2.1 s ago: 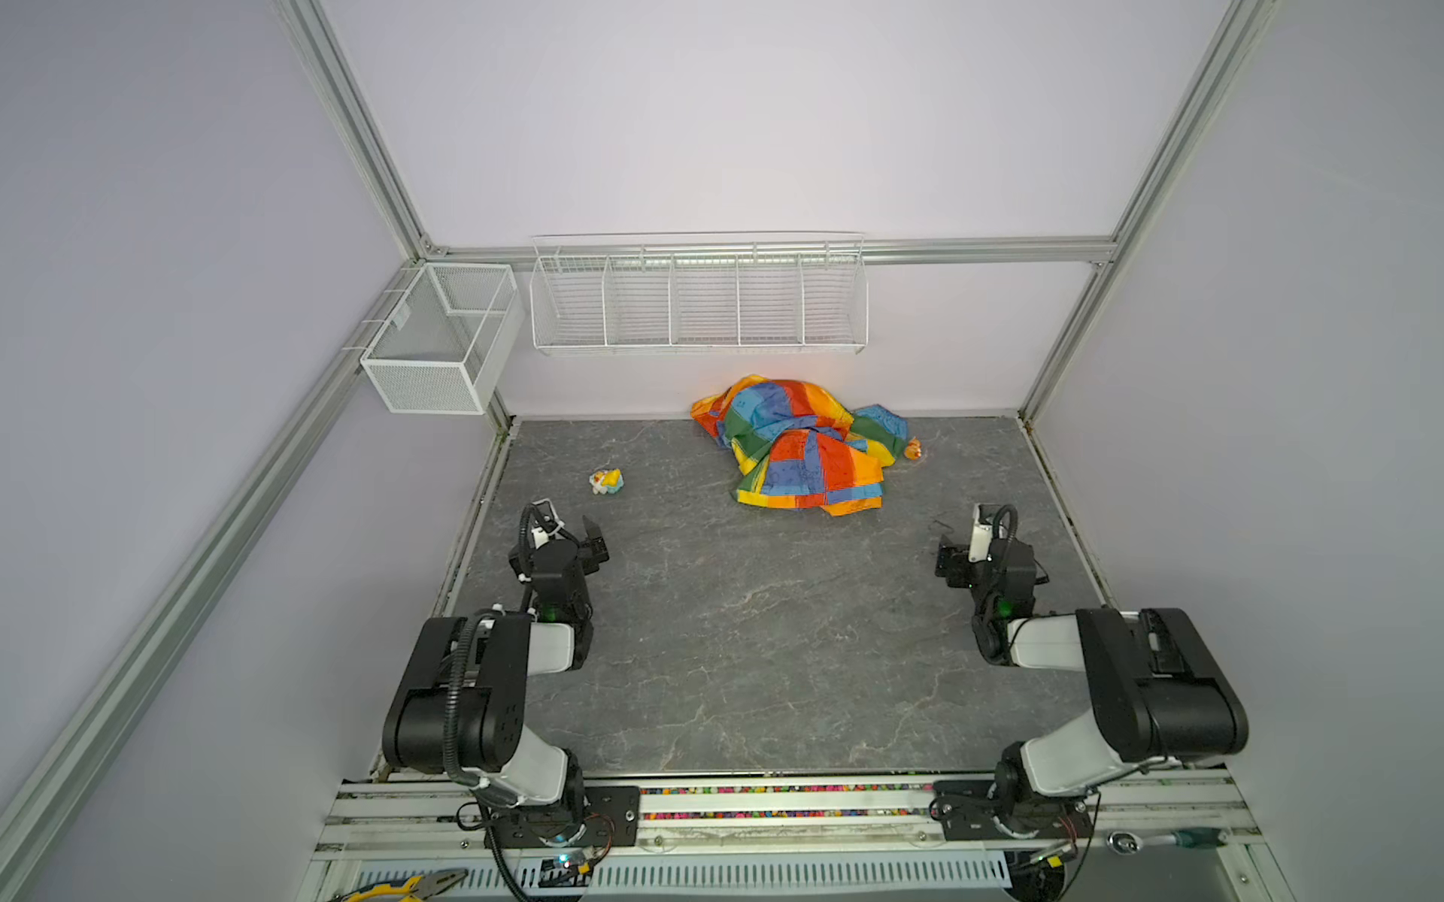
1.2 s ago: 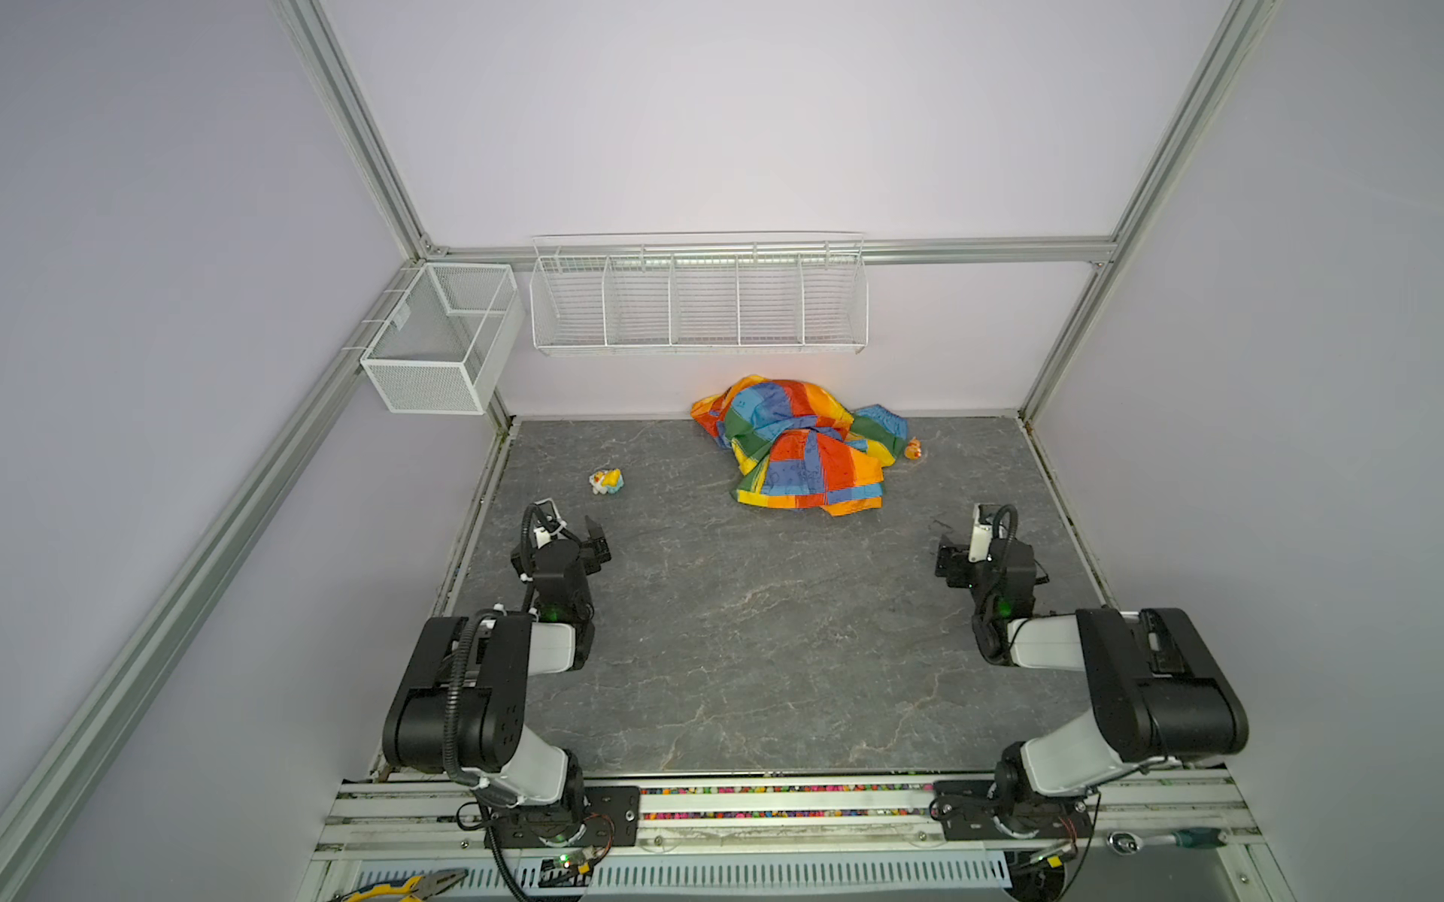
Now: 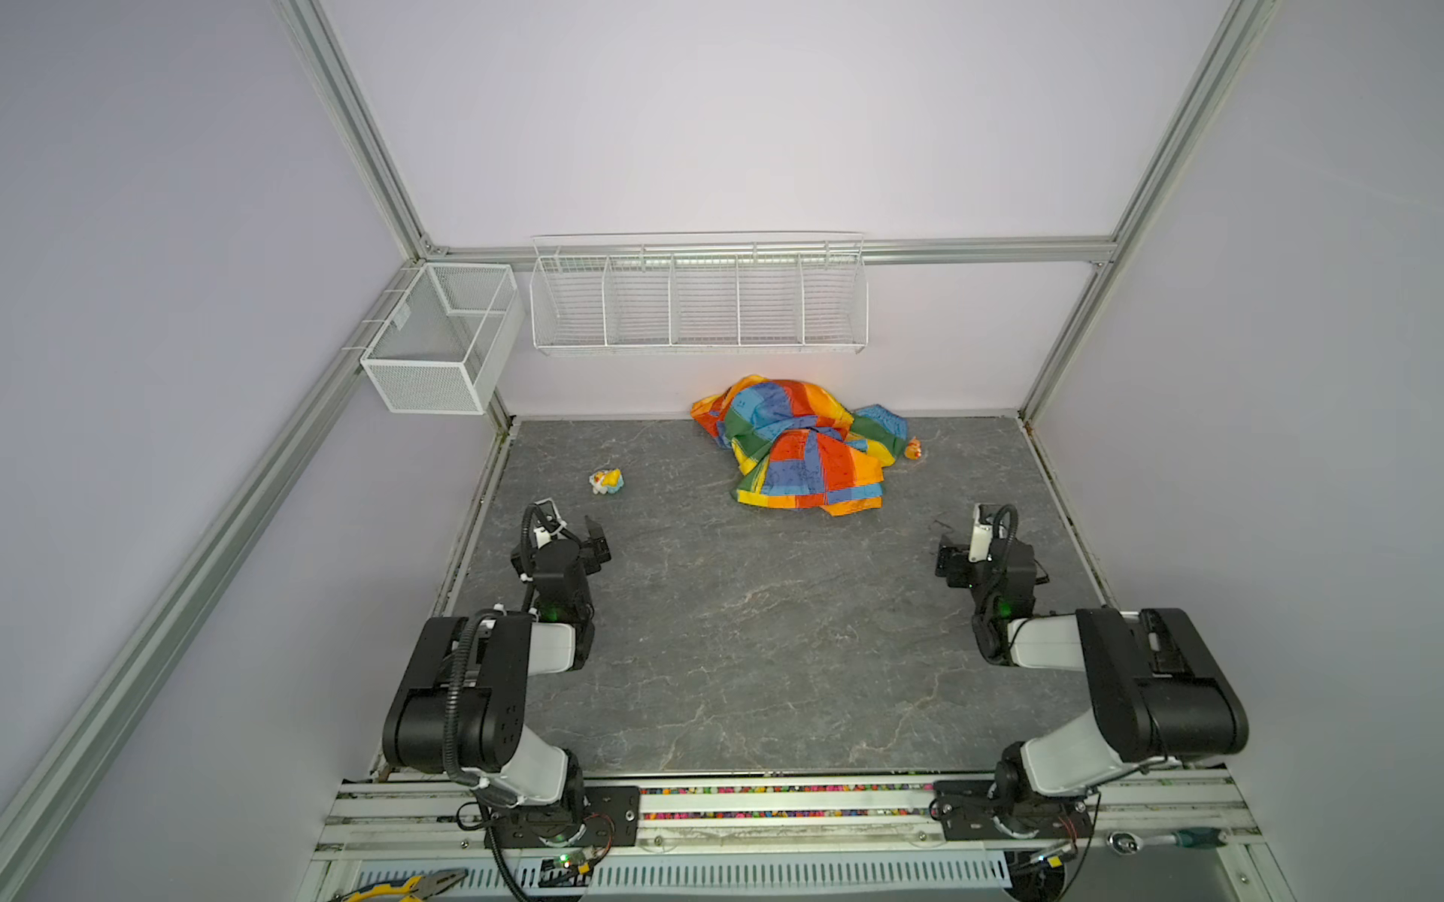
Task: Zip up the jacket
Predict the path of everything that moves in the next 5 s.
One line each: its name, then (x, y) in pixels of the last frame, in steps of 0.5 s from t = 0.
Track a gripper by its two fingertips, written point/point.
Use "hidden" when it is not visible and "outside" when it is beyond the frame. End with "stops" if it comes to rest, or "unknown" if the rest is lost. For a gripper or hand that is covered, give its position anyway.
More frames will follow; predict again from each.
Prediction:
rainbow striped jacket: (801, 444) (801, 444) (801, 444) (801, 444) (801, 444) (800, 445) (789, 452) (769, 483) (770, 527) (799, 540) (801, 541)
left gripper: (544, 516)/(587, 516) (544, 516)/(587, 516) (535, 503)/(573, 503) (501, 470)/(541, 467) (525, 497)/(543, 487) (579, 515)/(596, 513) (604, 516)/(617, 518) (624, 518)/(636, 524) (653, 525)/(666, 538) (694, 536)/(706, 562) (718, 541)/(729, 568)
right gripper: (943, 537)/(977, 534) (943, 537)/(977, 534) (959, 516)/(993, 514) (972, 466)/(1000, 465) (932, 462)/(946, 467) (860, 463)/(872, 454) (814, 489)/(818, 484) (779, 528)/(785, 522) (822, 559)/(829, 545) (851, 563)/(854, 537) (823, 587)/(823, 558)

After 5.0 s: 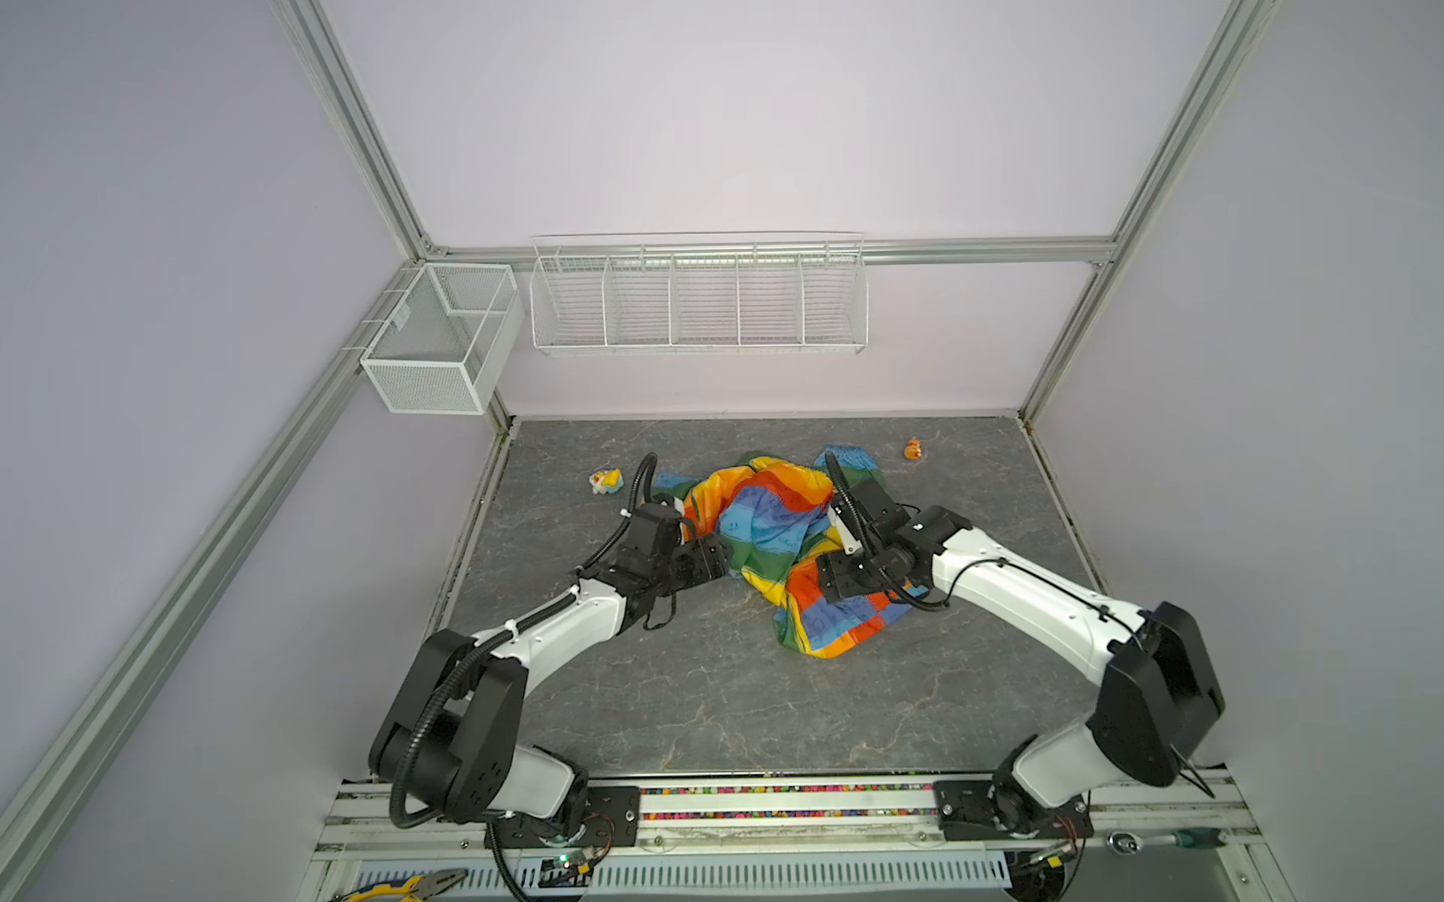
rainbow striped jacket: (801, 541) (804, 542) (805, 543) (793, 518) (785, 527) (778, 546) (776, 555) (776, 555) (776, 554) (781, 542) (801, 508)
left gripper: (720, 541)/(731, 568) (732, 515)/(739, 533) (735, 473)/(738, 482) (728, 398)/(731, 405) (718, 398)/(724, 408) (708, 419)/(718, 433) (690, 471)/(706, 486) (727, 563)/(734, 588) (749, 585)/(753, 607) (751, 556)/(753, 564) (752, 456)/(754, 462)
right gripper: (821, 589)/(821, 559) (796, 546)/(798, 528) (800, 489)/(800, 481) (832, 415)/(832, 408) (838, 423)/(840, 409) (837, 453)/(842, 431) (861, 508)/(867, 483) (879, 584)/(885, 557) (868, 591)/(878, 570) (875, 573)/(878, 567) (886, 467)/(888, 461)

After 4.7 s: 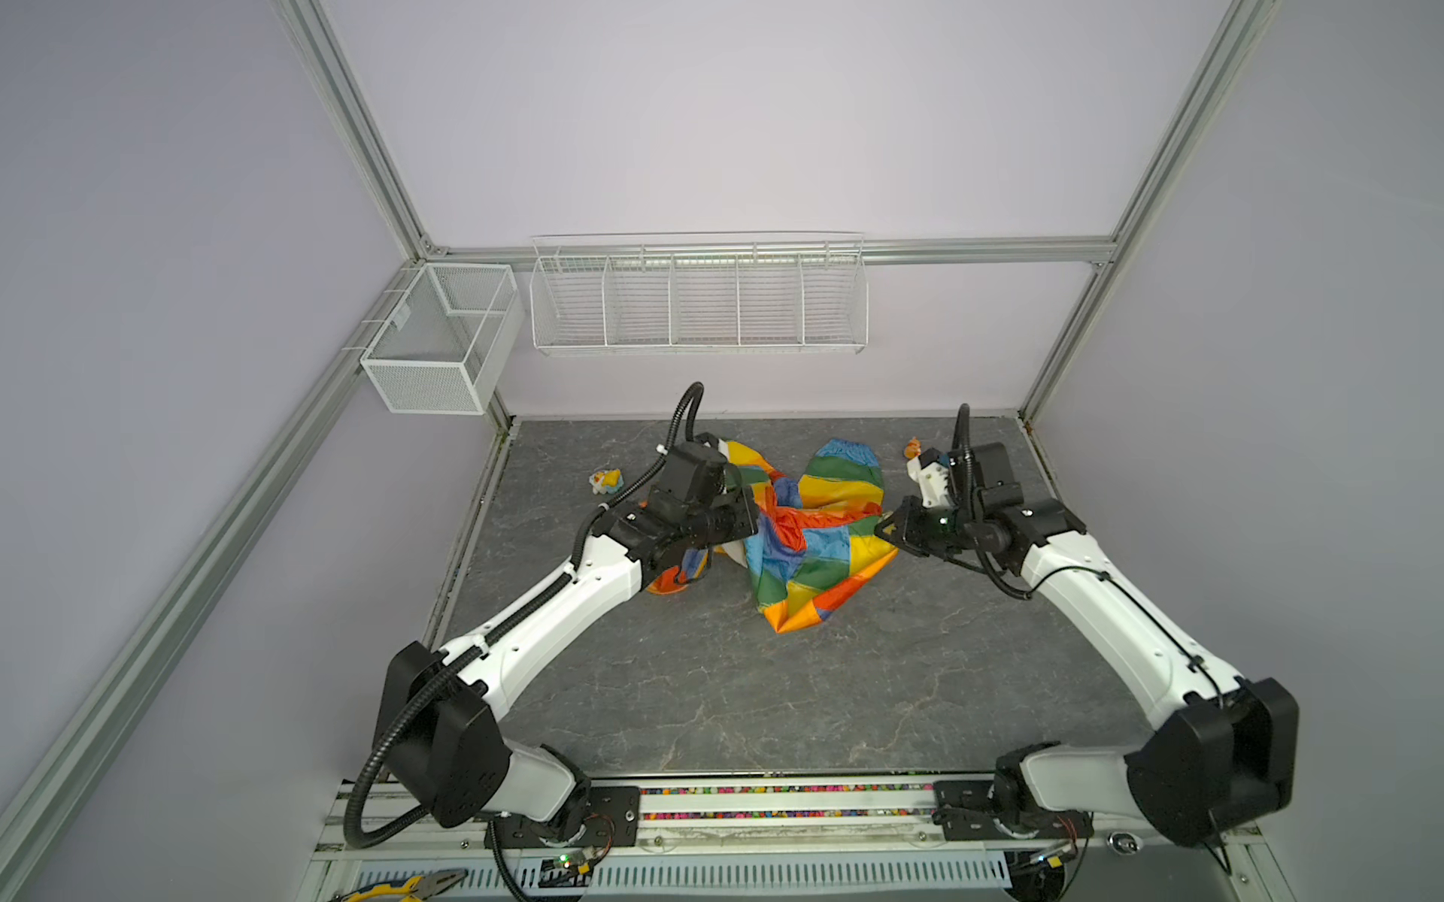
rainbow striped jacket: (790, 525) (808, 496) (833, 478) (819, 471) (828, 494) (803, 560) (794, 561) stops
left gripper: (754, 510)/(756, 516) (751, 419)/(754, 426) (745, 374)/(747, 381) (718, 346)/(722, 353) (717, 333)/(721, 340) (743, 395)/(745, 401) (726, 406)/(731, 413) (693, 415)/(715, 428) (827, 547)/(825, 576) (927, 634)/(909, 667) (957, 645)/(937, 670)
right gripper: (875, 532)/(878, 528) (894, 424)/(896, 417) (907, 368)/(909, 361) (945, 351)/(947, 344) (950, 336)/(954, 330) (880, 399)/(882, 392) (851, 404)/(853, 399) (857, 415)/(878, 422) (895, 512)/(909, 503) (927, 565)/(942, 561) (943, 555)/(966, 572)

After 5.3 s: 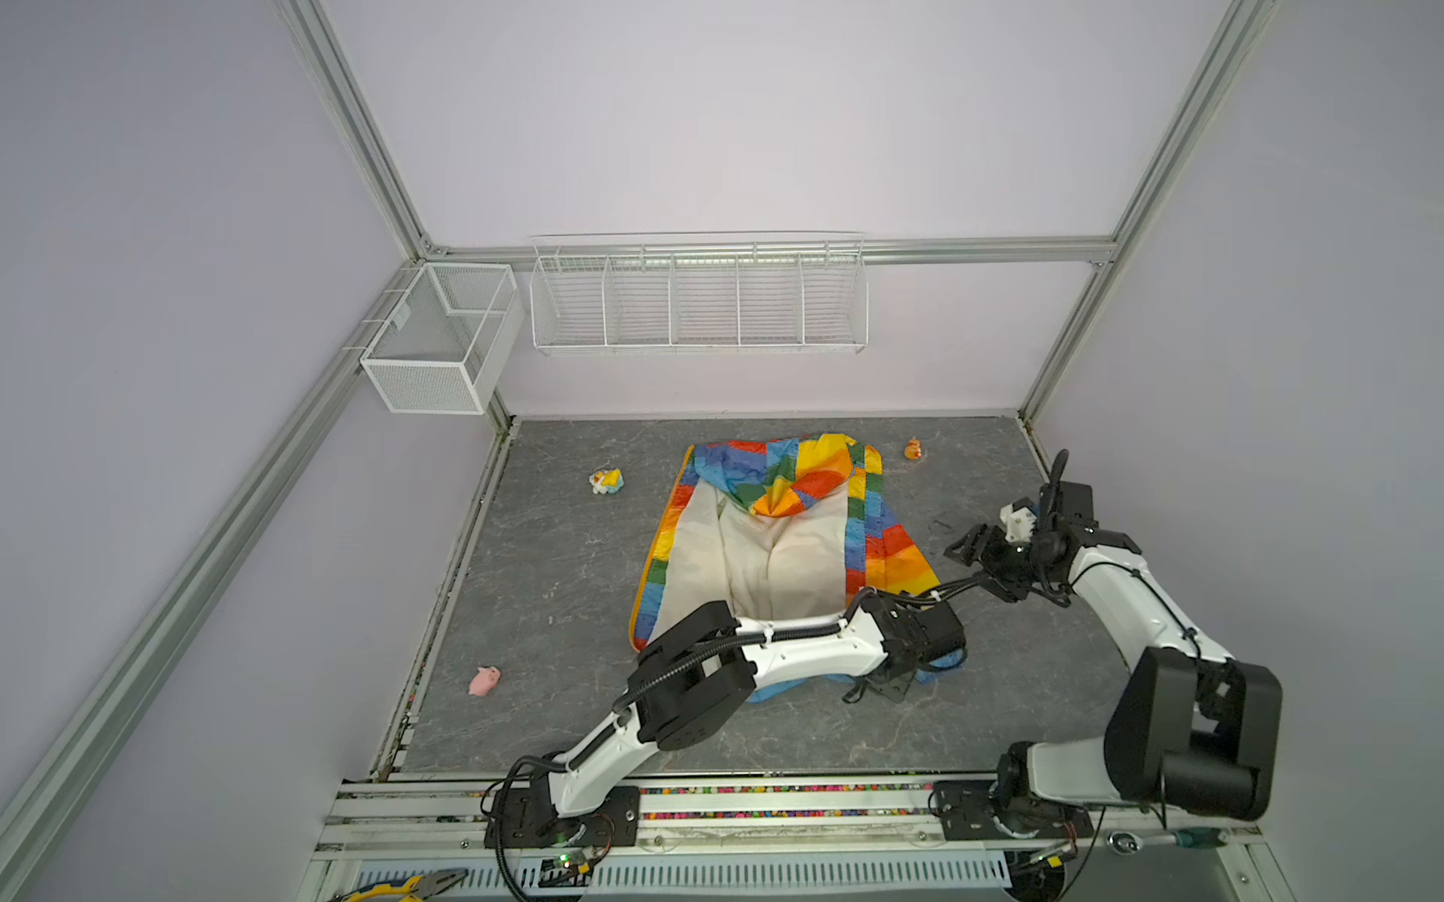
rainbow striped jacket: (790, 571) (793, 571) (794, 571) (794, 571) (794, 571) (802, 566) (819, 566) stops
left gripper: (957, 645)/(939, 670) (837, 587)/(834, 600) (768, 589)/(770, 597) (754, 612)/(756, 619) (755, 617)/(757, 624) (809, 631)/(811, 638) (867, 650)/(869, 657) (847, 658)/(847, 667) (787, 661)/(785, 674) (757, 596)/(759, 619) (685, 571)/(680, 596)
right gripper: (945, 552)/(970, 571) (913, 532)/(938, 550) (887, 502)/(910, 518) (864, 467)/(884, 481) (861, 448)/(871, 456) (898, 429)/(901, 435) (929, 419)/(932, 425) (901, 424)/(911, 434) (846, 433)/(864, 451) (885, 467)/(900, 485) (905, 526)/(919, 546)

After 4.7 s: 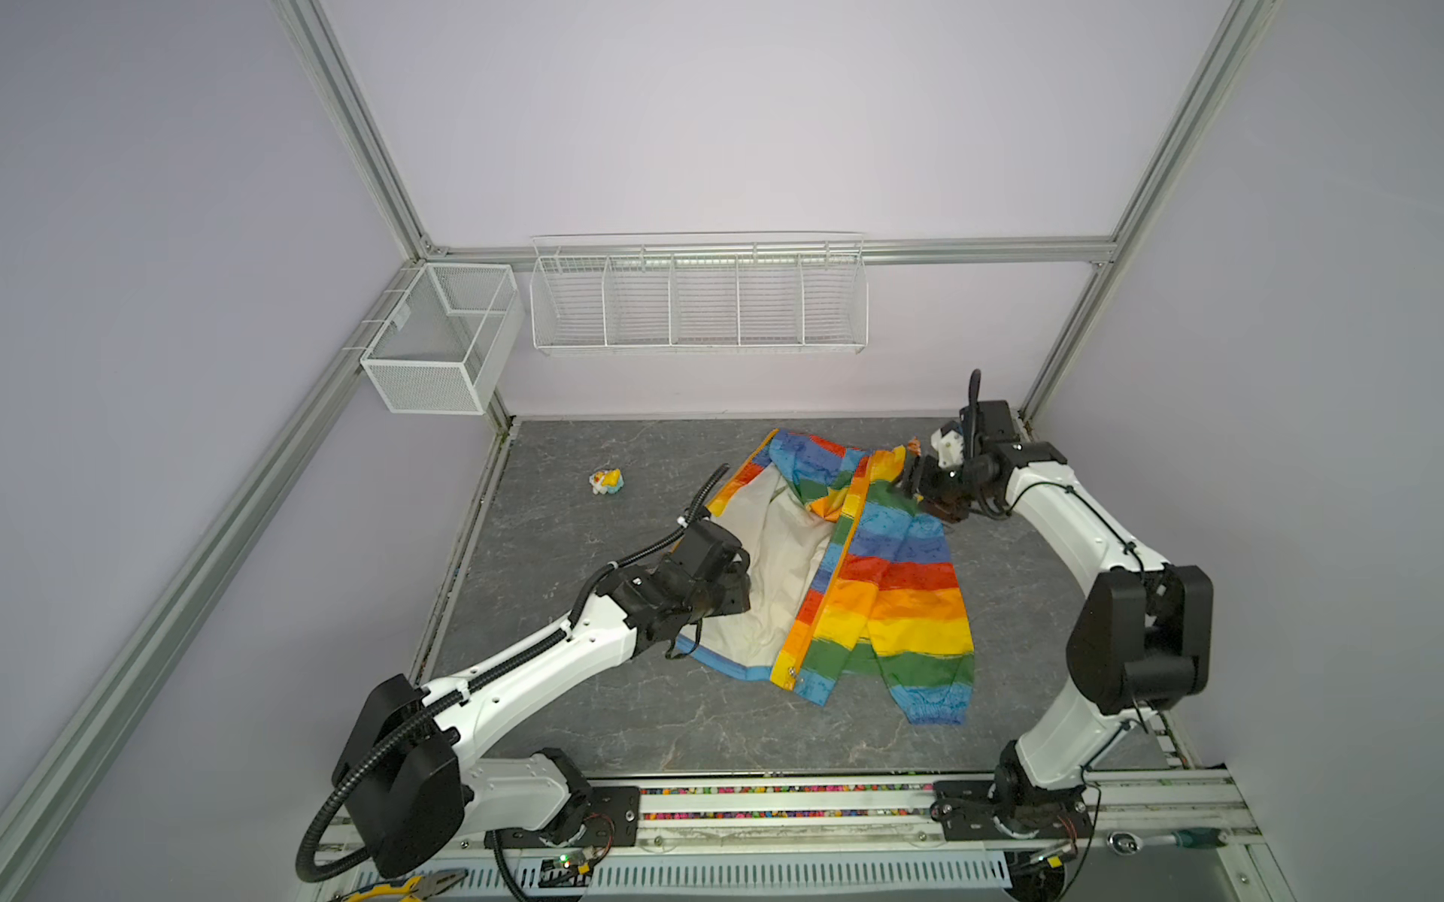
rainbow striped jacket: (826, 575) (826, 575) (826, 575) (826, 575) (826, 575) (826, 575) (835, 574) (850, 575) (857, 584) stops
left gripper: (745, 571)/(749, 598) (665, 575)/(656, 599) (664, 598)/(653, 619) (663, 606)/(657, 617) (663, 607)/(659, 616) (663, 605)/(661, 612) (705, 576)/(705, 584) (798, 595)/(797, 604) (846, 658)/(842, 666) (821, 652)/(818, 664) (780, 595)/(779, 617)
right gripper: (900, 480)/(914, 498) (904, 539)/(918, 558) (888, 526)/(903, 538) (881, 511)/(893, 522) (884, 506)/(898, 519) (884, 500)/(906, 513) (859, 522)/(880, 534) (845, 537)/(864, 550) (847, 534)/(866, 548) (835, 521)/(855, 535) (814, 505)/(833, 518)

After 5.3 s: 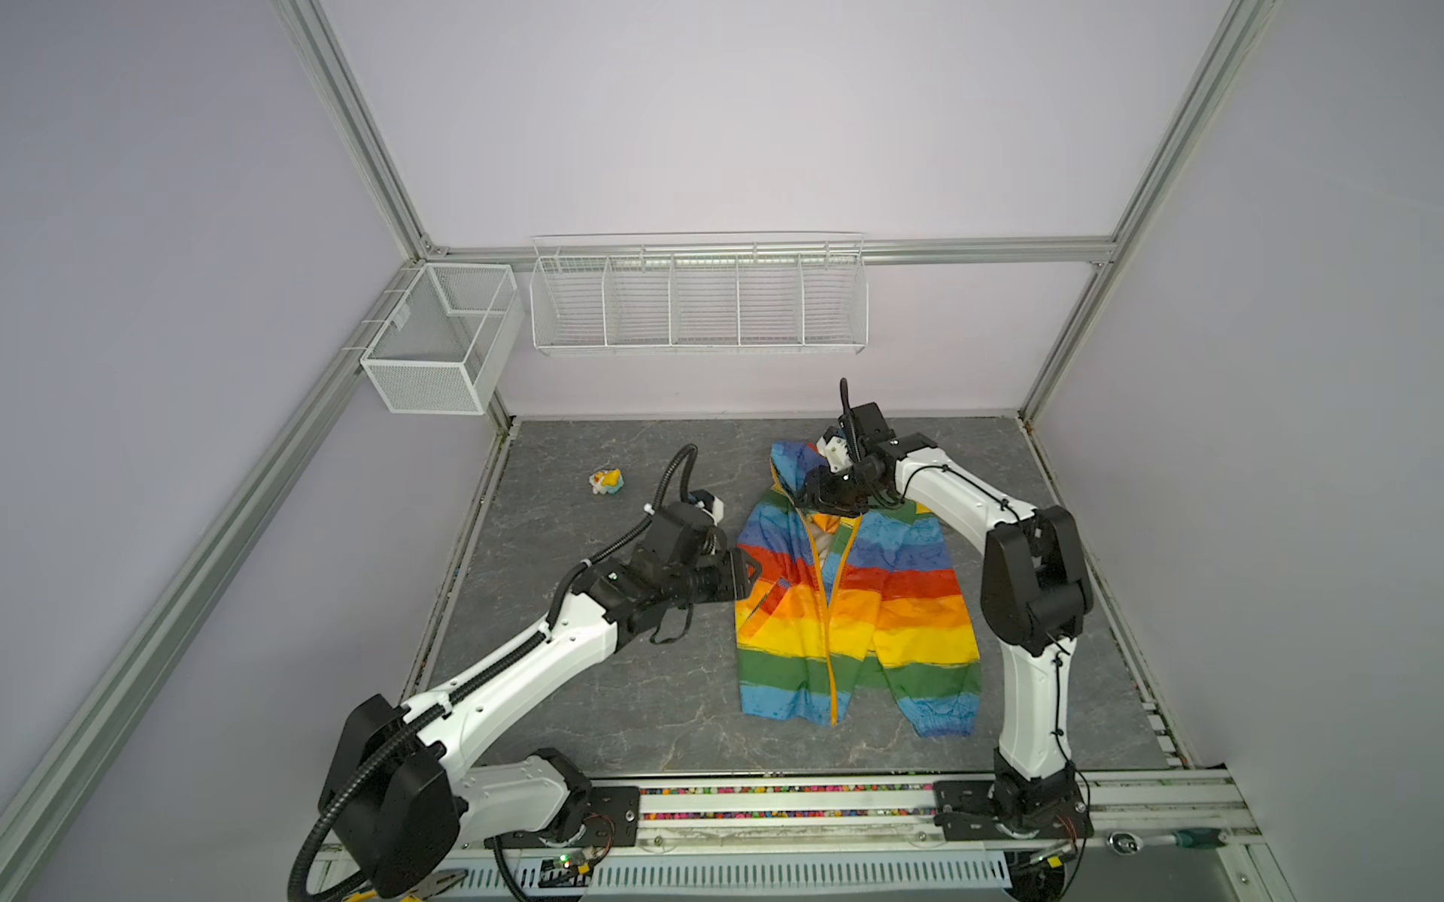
left gripper: (756, 561)/(756, 589) (749, 478)/(755, 496) (767, 469)/(771, 483) (773, 467)/(776, 474) (775, 450)/(777, 457) (791, 444)/(793, 451) (807, 439)/(809, 445) (822, 439)/(818, 451) (833, 442)/(821, 460) (815, 481)/(805, 501) (781, 593)/(778, 620)
right gripper: (801, 496)/(819, 507) (796, 517)/(813, 525) (806, 529)/(815, 533) (808, 534)/(815, 536) (808, 530)/(815, 532) (811, 528)/(817, 531) (814, 526)/(819, 530) (817, 534)/(824, 540) (824, 541)/(836, 549) (847, 549)/(869, 562) (857, 618)/(880, 629)

